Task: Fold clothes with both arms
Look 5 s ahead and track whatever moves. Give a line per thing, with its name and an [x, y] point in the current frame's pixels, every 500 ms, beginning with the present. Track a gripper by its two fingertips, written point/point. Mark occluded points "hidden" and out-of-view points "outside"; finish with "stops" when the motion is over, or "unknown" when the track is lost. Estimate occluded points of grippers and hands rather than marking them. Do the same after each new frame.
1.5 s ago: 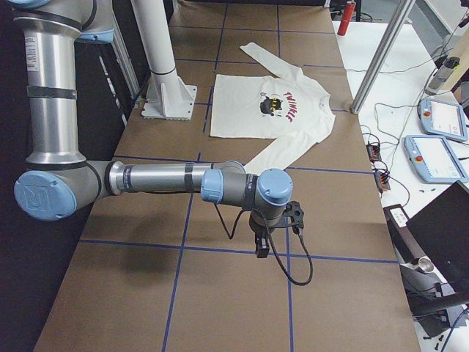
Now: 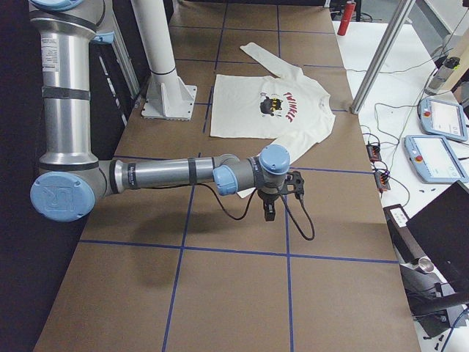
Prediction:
robot's right gripper: [264, 194]/[267, 216] [252, 181]/[251, 201] [245, 177]/[244, 195] [241, 178]/[240, 196] [238, 179]/[237, 196] [237, 183]/[236, 193] [237, 184]/[237, 185] [250, 162]/[250, 163] [280, 117]/[280, 117] [307, 76]/[307, 77] [301, 69]/[301, 69]

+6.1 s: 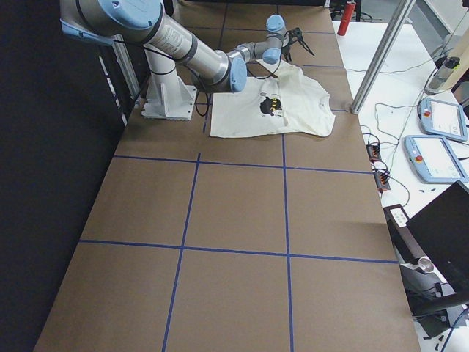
robot's left gripper: outside outside/[271, 1] [271, 4]/[270, 8] [258, 23]/[260, 27] [250, 33]/[253, 40] [249, 39]/[253, 46] [248, 39]/[252, 46] [248, 40]/[252, 46] [248, 41]/[252, 47] stops
robot's right gripper: [289, 58]/[290, 62] [288, 52]/[291, 65] [291, 59]/[293, 72] [285, 93]/[287, 106] [276, 116]/[278, 130] stops

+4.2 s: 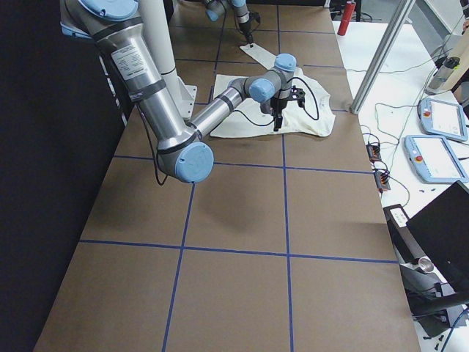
robot's left gripper: [248, 42]/[251, 47] [249, 43]/[251, 47] [250, 45]/[250, 45] [249, 46]/[249, 46] [257, 46]/[257, 46] [276, 46]/[276, 46] [295, 55]/[296, 55] [299, 86]/[299, 86] [295, 110]/[296, 111] [290, 110]/[295, 115] [281, 97]/[284, 104]
robot's right gripper: [273, 116]/[276, 131] [273, 116]/[275, 130] [273, 116]/[275, 131] [273, 117]/[275, 131] [269, 127]/[270, 141] [268, 133]/[268, 148] [262, 146]/[263, 162] [260, 152]/[261, 169] [261, 151]/[261, 167] [261, 150]/[262, 166] [258, 139]/[257, 155]

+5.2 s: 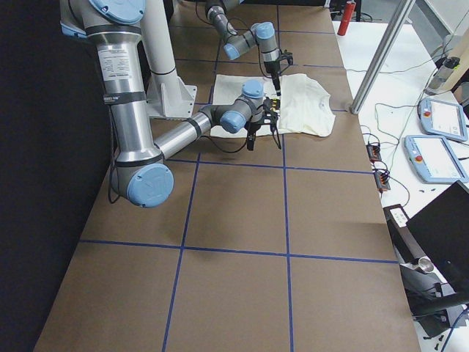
robot's left gripper: [278, 89]/[279, 97] [267, 66]/[265, 73] [263, 55]/[260, 63] [262, 55]/[260, 63] [262, 55]/[259, 63] [262, 55]/[259, 63] [262, 55]/[259, 63] [260, 56]/[258, 64] [244, 57]/[245, 64] [227, 68]/[229, 75] [224, 71]/[227, 78]
robot's right gripper: [253, 134]/[251, 150] [234, 124]/[231, 138] [224, 124]/[220, 138] [221, 128]/[217, 141] [219, 130]/[216, 141] [218, 129]/[215, 139] [216, 134]/[215, 136] [213, 131]/[213, 131] [215, 127]/[214, 127] stops

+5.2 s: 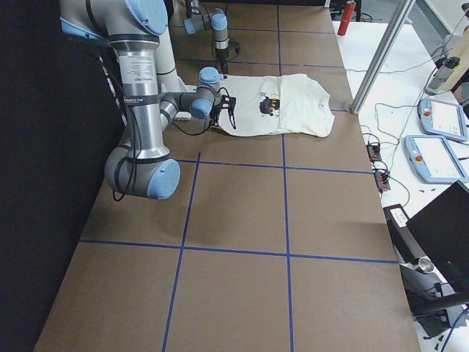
cream long-sleeved printed shirt: [271, 106] [271, 106] [271, 106] [271, 106] [270, 105] [269, 104] [267, 103] [255, 104] [245, 104] [251, 105] [258, 104]
robot's left gripper: [223, 72]/[225, 79] [221, 72]/[223, 79] [219, 73]/[221, 79] [220, 75]/[220, 78] [220, 76]/[220, 77] [219, 72]/[219, 72] [215, 68]/[215, 68] [196, 56]/[196, 56] [193, 52]/[193, 52] [213, 45]/[213, 45] [231, 43]/[231, 43]
robot's right gripper: [217, 125]/[217, 126] [217, 125]/[217, 125] [218, 125]/[218, 126] [218, 125]/[218, 126] [218, 125]/[218, 126] [218, 123]/[217, 123] [210, 120]/[209, 120] [187, 114]/[187, 114] [193, 109]/[193, 109] [223, 109]/[223, 109] [247, 109]/[247, 110]

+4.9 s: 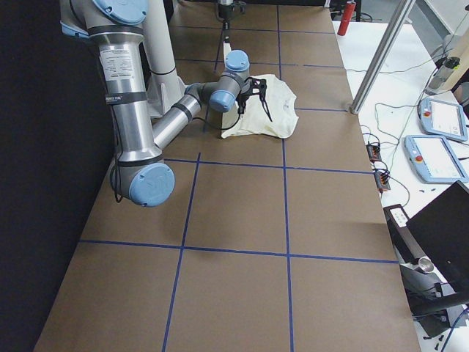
cream long-sleeved printed shirt: [256, 105] [261, 103] [265, 102] [266, 103] stops
robot's left gripper: [227, 43]/[227, 43] [247, 43]/[247, 43] [266, 52]/[266, 52] [279, 61]/[279, 61] [282, 63]/[283, 63] [283, 64]/[284, 64] [282, 59]/[285, 63] [278, 49]/[282, 56] stops
robot's right gripper: [243, 110]/[243, 111] [262, 107]/[262, 107] [283, 114]/[283, 114] [291, 129]/[291, 130] [293, 131]/[293, 132] [293, 127]/[293, 128] [291, 118]/[290, 130] [266, 118]/[264, 134] [252, 123]/[249, 138] [248, 125]/[246, 139] [243, 131]/[243, 134]

